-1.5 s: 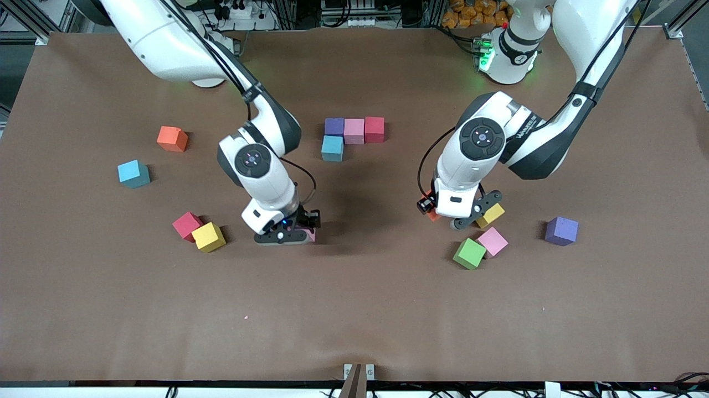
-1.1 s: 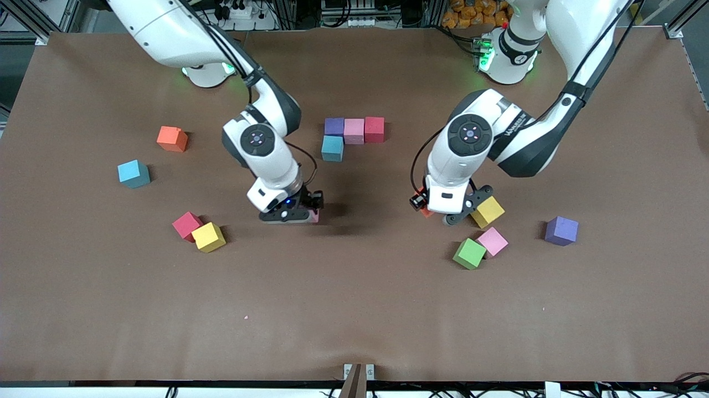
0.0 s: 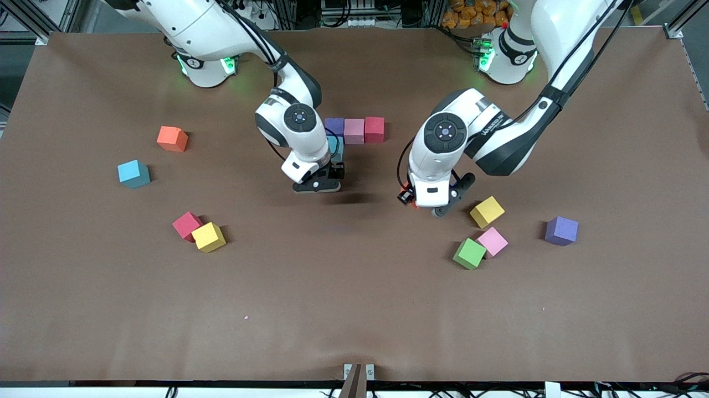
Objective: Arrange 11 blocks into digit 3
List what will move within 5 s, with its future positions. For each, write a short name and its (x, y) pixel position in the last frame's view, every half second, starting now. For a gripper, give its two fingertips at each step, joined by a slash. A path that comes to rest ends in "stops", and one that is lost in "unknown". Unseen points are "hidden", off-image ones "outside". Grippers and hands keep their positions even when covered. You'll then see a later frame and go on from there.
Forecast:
robot's right gripper: (315, 183)/(334, 182) (318, 179)/(336, 179) (318, 179)/(336, 179) (319, 177)/(337, 176) (320, 175)/(338, 174) (320, 173)/(338, 172) (322, 171)/(340, 170) (322, 171)/(340, 169) (316, 169)/(343, 167) (296, 178)/(327, 179) (247, 207)/(280, 206)

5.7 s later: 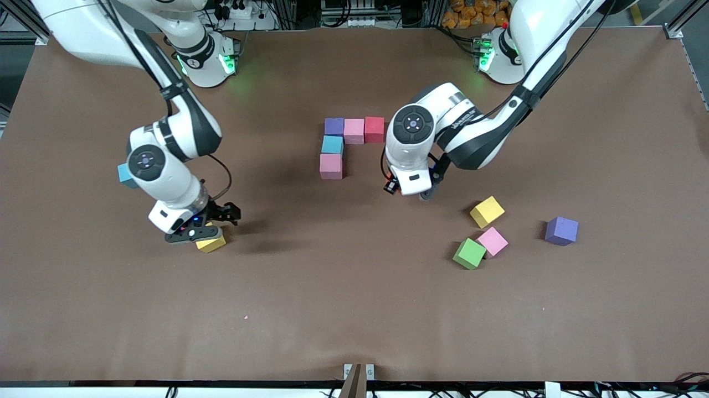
orange block: (400, 184) (383, 181) (373, 174) (367, 170) (363, 170) (358, 171) (356, 171) stops
yellow block: (208, 237) (208, 237) (208, 237) (208, 237) (208, 239) (218, 243) (245, 239) (271, 230) (287, 222) (290, 219) (293, 217)
robot's left gripper: (395, 187)/(405, 170) (381, 187)/(385, 169) (369, 178)/(368, 159) (366, 177)/(364, 160) (362, 177)/(361, 160) (356, 179)/(355, 162) (354, 180)/(353, 163) (353, 179)/(352, 162) (351, 177)/(351, 161) (350, 178)/(350, 160) (351, 185)/(350, 159)
robot's right gripper: (203, 228)/(234, 223) (197, 237)/(226, 224) (194, 244)/(222, 230) (190, 248)/(218, 235) (194, 249)/(217, 238) (205, 253)/(221, 245) (237, 245)/(254, 240) (257, 236)/(274, 233) (275, 226)/(292, 223) (277, 221)/(294, 220) (279, 219)/(297, 219)

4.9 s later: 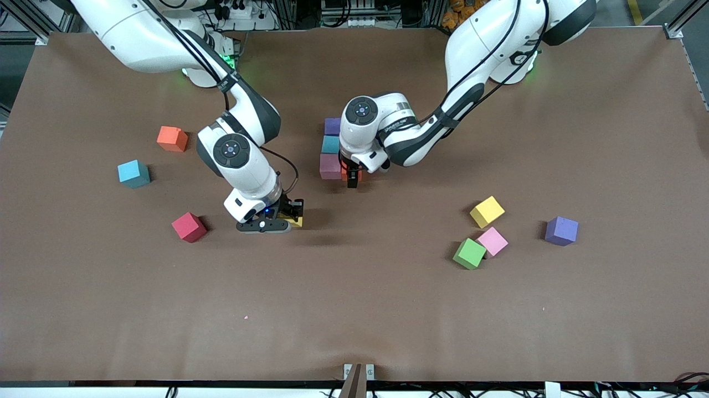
yellow block: (291, 218) (300, 213) (319, 201) (329, 192) (330, 190) stops
robot's left gripper: (350, 183)/(350, 157) (353, 189)/(351, 163) (359, 187)/(357, 159) (394, 201)/(400, 173) (446, 222)/(465, 197) (481, 224)/(505, 205) (488, 226)/(516, 212) (490, 221)/(516, 206) (486, 222)/(510, 208) (479, 220)/(503, 205) (477, 217)/(493, 207)
robot's right gripper: (278, 220)/(295, 219) (288, 213)/(305, 214) (308, 201)/(324, 203) (317, 196)/(333, 197) (317, 196)/(333, 197) (319, 194)/(335, 195) (319, 194)/(335, 195) (320, 192)/(335, 193) (320, 191)/(336, 192) (317, 190)/(338, 190) (307, 196)/(337, 197)

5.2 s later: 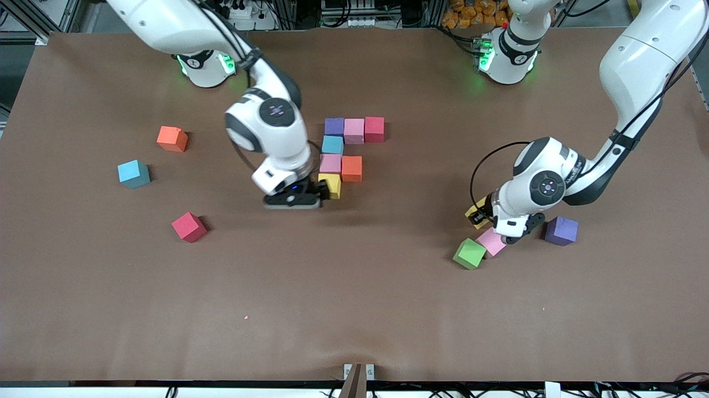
yellow block: (482, 212) (462, 208) (443, 203) (427, 198) (417, 190) (403, 183) (390, 178) (382, 173) (380, 173) stops
red block: (189, 227) (189, 227) (189, 227) (189, 227) (189, 227) (191, 227) (191, 228) (211, 227) (254, 221) (298, 216) (324, 212)
robot's left gripper: (474, 217)/(488, 206) (449, 213)/(461, 200) (431, 208)/(440, 193) (423, 204)/(429, 187) (419, 198)/(420, 181) (399, 188)/(401, 171) (386, 184)/(387, 168) (381, 181)/(382, 165) (379, 184)/(380, 167) (374, 181)/(375, 165) (372, 180)/(373, 164)
robot's right gripper: (287, 206)/(319, 206) (203, 231)/(237, 227) (182, 232)/(215, 225) (173, 229)/(203, 219) (171, 233)/(201, 222) (178, 233)/(206, 220) (177, 233)/(200, 221) (186, 237)/(203, 229) (252, 225)/(269, 220) (299, 212)/(317, 210) (317, 212)/(333, 213)

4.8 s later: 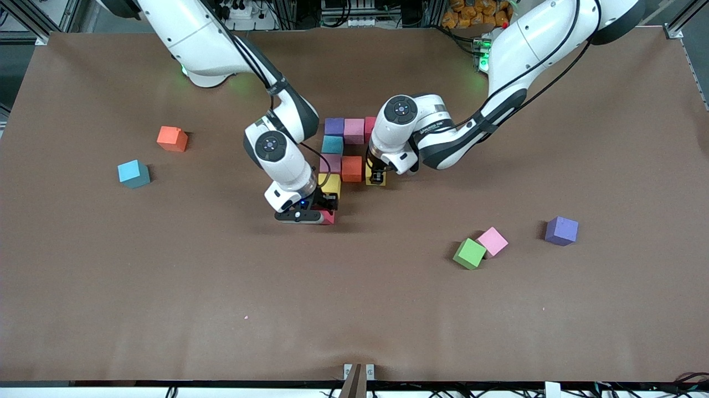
robot's left gripper: (373, 180)/(374, 164) (371, 180)/(371, 164) (368, 178)/(369, 162) (368, 183)/(369, 157) (366, 182)/(367, 156) (391, 183)/(394, 155) (430, 205)/(447, 181) (446, 221)/(478, 212) (446, 227)/(479, 233) (453, 236)/(484, 249) (458, 244)/(487, 259)
robot's right gripper: (314, 213)/(330, 213) (317, 211)/(334, 212) (316, 209)/(333, 210) (319, 206)/(336, 207) (320, 205)/(337, 206) (320, 205)/(337, 206) (318, 206)/(335, 207) (316, 205)/(336, 207) (306, 206)/(334, 210) (250, 217)/(284, 220) (130, 198)/(171, 195)

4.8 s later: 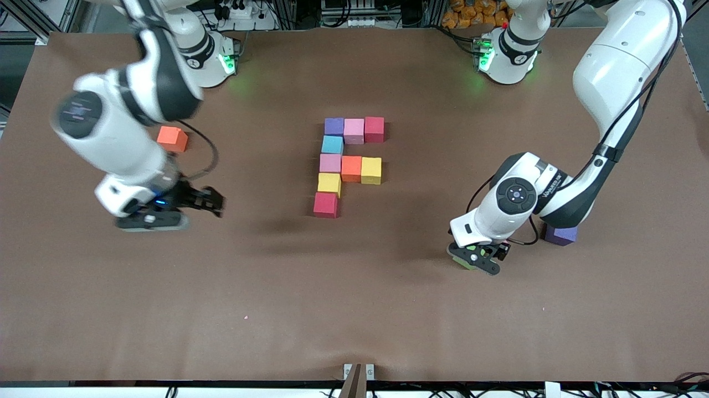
green block: (470, 253) (470, 253) (470, 253) (470, 253) (470, 253) (448, 247) (416, 235) (380, 219) (364, 211) (356, 207) (354, 210)
robot's left gripper: (458, 241)/(488, 256) (459, 249)/(488, 264) (457, 251)/(486, 265) (453, 249)/(480, 263) (457, 248)/(479, 260) (436, 243)/(452, 253) (409, 232)/(422, 245) (375, 211)/(382, 227) (363, 202)/(366, 219) (357, 199)/(357, 217) (354, 203)/(353, 220)
robot's right gripper: (180, 215)/(217, 213) (76, 169)/(120, 167) (70, 154)/(114, 154) (66, 155)/(108, 157) (65, 155)/(108, 157) (51, 145)/(96, 147) (34, 141)/(81, 143) (37, 133)/(84, 134) (42, 136)/(89, 137) (45, 138)/(91, 139) (49, 140)/(95, 140)

